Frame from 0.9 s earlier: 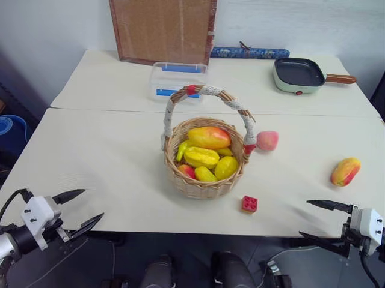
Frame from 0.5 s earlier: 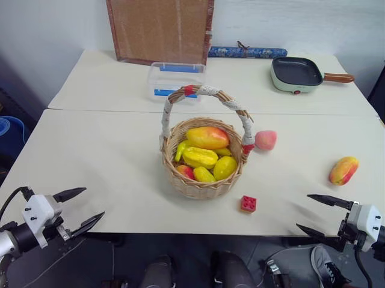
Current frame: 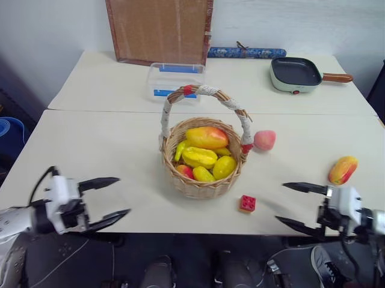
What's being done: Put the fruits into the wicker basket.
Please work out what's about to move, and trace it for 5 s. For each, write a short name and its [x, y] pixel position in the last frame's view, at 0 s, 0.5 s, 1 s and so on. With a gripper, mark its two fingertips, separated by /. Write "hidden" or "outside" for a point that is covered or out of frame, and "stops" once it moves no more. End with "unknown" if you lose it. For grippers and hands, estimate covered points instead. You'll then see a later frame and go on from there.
red toy brick: [247, 204] [248, 205] [339, 205] [373, 188] [367, 177] hidden [369, 176] hidden hidden hidden [366, 178]
pink peach: [265, 140] [266, 140] [264, 140] [265, 140] [261, 138] [262, 138] [263, 140] [272, 169] [251, 169] [233, 162] [215, 154]
left gripper: [120, 179]/[131, 209] [153, 188]/[158, 222] [158, 179]/[163, 212] [157, 174]/[162, 205] [150, 169]/[157, 200] [145, 162]/[155, 191] [145, 158]/[155, 187] [142, 160]/[151, 187] [143, 159]/[151, 185] [148, 155]/[156, 181] [153, 151]/[160, 178]
right gripper: [282, 184]/[275, 217] [243, 191]/[239, 212] [334, 200]/[328, 208] [366, 184]/[357, 188] [357, 147]/[349, 146] [287, 120]/[272, 132] [262, 128]/[251, 138] [258, 155]/[257, 173] [276, 166]/[272, 188] [325, 178]/[315, 197] [375, 190]/[359, 206]

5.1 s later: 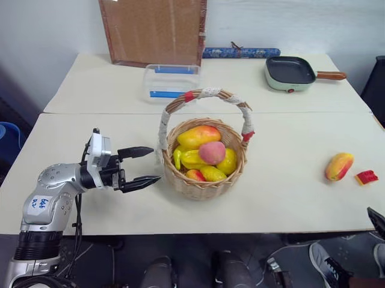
pink peach: [212, 152] [214, 153] [212, 152] [208, 152] [213, 153] [214, 153] [212, 153] [239, 147] [305, 127] [312, 125] [305, 123]
yellow-red mango: [339, 167] [342, 168] [340, 166] [269, 176] [213, 169] [201, 167] [200, 168] [223, 151] [283, 113] [291, 112] [285, 111]
wicker basket: [205, 154] [207, 155] [206, 154] [201, 154] [205, 154] [206, 154] [205, 155] [232, 144] [302, 119] [309, 116] [301, 115]
left gripper: [154, 150]/[161, 177] [152, 155]/[161, 181] [151, 155]/[160, 182] [152, 164]/[158, 198] [155, 162]/[162, 197] [155, 161]/[162, 195] [155, 159]/[162, 192] [157, 157]/[164, 189] [163, 151]/[168, 181] [157, 149]/[163, 179] [119, 175]/[130, 200]
right gripper: [384, 192]/[368, 208] [378, 158]/[349, 156] [331, 162]/[325, 166] [266, 170]/[262, 190] [215, 143]/[209, 172] [214, 135]/[210, 163] [221, 135]/[221, 150] [254, 132]/[253, 136] [325, 117]/[320, 120] [336, 120]/[319, 127] [351, 152]/[331, 172]

